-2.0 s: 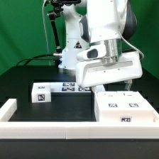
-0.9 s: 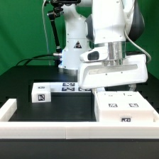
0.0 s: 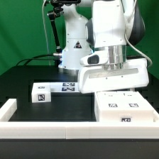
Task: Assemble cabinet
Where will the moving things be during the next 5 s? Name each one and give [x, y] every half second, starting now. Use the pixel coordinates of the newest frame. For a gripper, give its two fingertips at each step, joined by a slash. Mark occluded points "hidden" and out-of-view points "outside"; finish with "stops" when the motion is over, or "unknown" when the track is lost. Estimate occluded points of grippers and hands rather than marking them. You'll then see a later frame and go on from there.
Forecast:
white cabinet body with doors: [123, 108] [123, 107] [122, 105] [121, 102] [123, 97] [122, 96] [121, 95] [122, 95] [124, 97] stops
gripper: [103, 107]/[128, 104] [109, 106]/[115, 105] [105, 106]/[112, 105] [108, 89]/[114, 88] [111, 79]/[117, 79] [110, 72]/[115, 71] [112, 69]/[116, 69] [116, 63]/[119, 62] [119, 63]/[121, 63] [116, 65]/[124, 64] [84, 76]/[105, 73]

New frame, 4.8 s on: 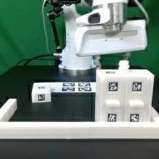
white rectangular cabinet top: [41, 92] [41, 92] [41, 92] [41, 92] [41, 92] [41, 92] [41, 92] [46, 87] [63, 72] [93, 48] [98, 51]
gripper: [101, 72]/[118, 70] [64, 78]/[89, 75] [61, 79]/[86, 75] [32, 81]/[58, 79] [30, 83]/[55, 80] [30, 92]/[54, 89] [30, 94]/[50, 92] [33, 91]/[50, 90] [55, 69]/[73, 68] [80, 49]/[100, 49] [86, 51]/[107, 51]

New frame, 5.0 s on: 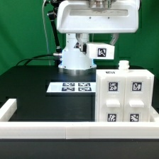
white rectangular cabinet top: [98, 51] [114, 42] [120, 44] [123, 53] [126, 58] [128, 63] [127, 63] [125, 63] [123, 63] [121, 63] [123, 63]
gripper: [86, 51]/[107, 51] [98, 44]/[120, 43] [105, 46]/[129, 46] [108, 54]/[130, 53] [111, 58]/[134, 57] [113, 64]/[135, 63] [113, 64]/[135, 63] [113, 64]/[135, 63] [109, 63]/[134, 63] [113, 64]/[137, 64] [116, 64]/[137, 64]

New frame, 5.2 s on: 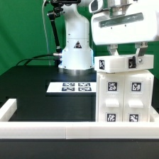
white rectangular cabinet top: [124, 63] [127, 63] [129, 63] stops
gripper: [119, 64]/[136, 64] [124, 63]/[136, 65] [124, 63]/[138, 65] [124, 47]/[139, 44] [122, 48]/[147, 45] [118, 49]/[154, 44] [117, 49]/[154, 45] [119, 51]/[144, 49] [125, 51]/[135, 52] [127, 55]/[124, 55] [130, 63]/[122, 62]

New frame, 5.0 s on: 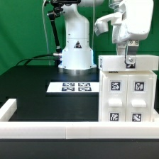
white rectangular cabinet top: [129, 63] [128, 63] [125, 63] [127, 63] [129, 63] [127, 63] [126, 63] [128, 63] [129, 63] stops
gripper: [130, 63]/[122, 62] [127, 63]/[122, 63] [119, 63]/[127, 63] [116, 63]/[135, 63] [114, 63]/[138, 63] [115, 63]/[140, 63] [117, 64]/[140, 63] [121, 63]/[138, 63] [125, 63]/[136, 63] [128, 63]/[134, 64] [127, 53]/[139, 51]

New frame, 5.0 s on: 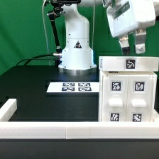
white cabinet body with doors: [127, 98] [127, 98] [127, 98] [127, 98] [127, 98] [127, 98] [127, 98] [126, 98] [125, 98] [125, 98] [123, 97]
gripper: [127, 53]/[139, 51] [127, 50]/[142, 47] [121, 49]/[155, 45] [118, 50]/[156, 45] [119, 48]/[147, 47] [122, 48]/[139, 48] [131, 53]/[129, 54] [133, 63]/[125, 62] [130, 64]/[125, 63] [124, 64]/[129, 63] [119, 64]/[132, 63]

